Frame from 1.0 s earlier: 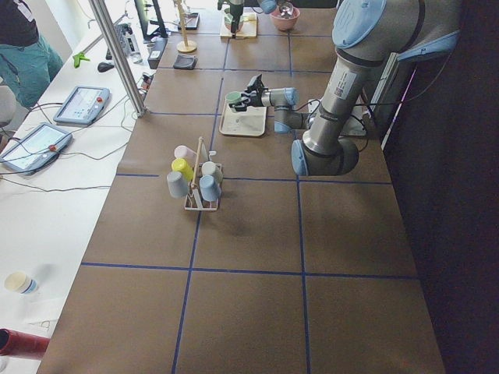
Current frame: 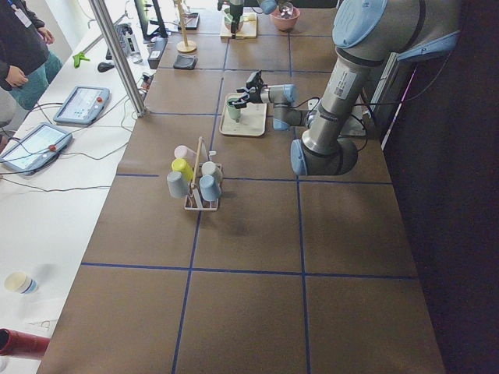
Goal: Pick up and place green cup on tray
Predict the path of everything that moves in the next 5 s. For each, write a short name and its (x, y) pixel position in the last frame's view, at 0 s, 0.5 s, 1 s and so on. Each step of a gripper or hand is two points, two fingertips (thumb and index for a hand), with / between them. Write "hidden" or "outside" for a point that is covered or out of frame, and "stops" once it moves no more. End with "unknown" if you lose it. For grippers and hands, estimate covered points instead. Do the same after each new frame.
hand on the left: (25, 76)/(28, 80) (38, 74)/(41, 80) (51, 73)/(54, 79) outside outside outside outside outside outside outside outside
robot's left gripper: (230, 103)/(237, 92) (224, 86)/(234, 77) (211, 78)/(222, 70) (186, 95)/(199, 84) (171, 139)/(186, 124) (175, 185)/(189, 165) (191, 236)/(203, 212) (212, 269)/(220, 242) (223, 277)/(230, 249) (225, 279)/(231, 251) (227, 278)/(233, 249)
robot's right gripper: (235, 40)/(238, 32) (235, 40)/(238, 32) (234, 39)/(237, 31) (233, 37)/(236, 29) (233, 35)/(236, 27) (233, 26)/(234, 19) (235, 11)/(235, 4) (245, 8)/(244, 2) stops

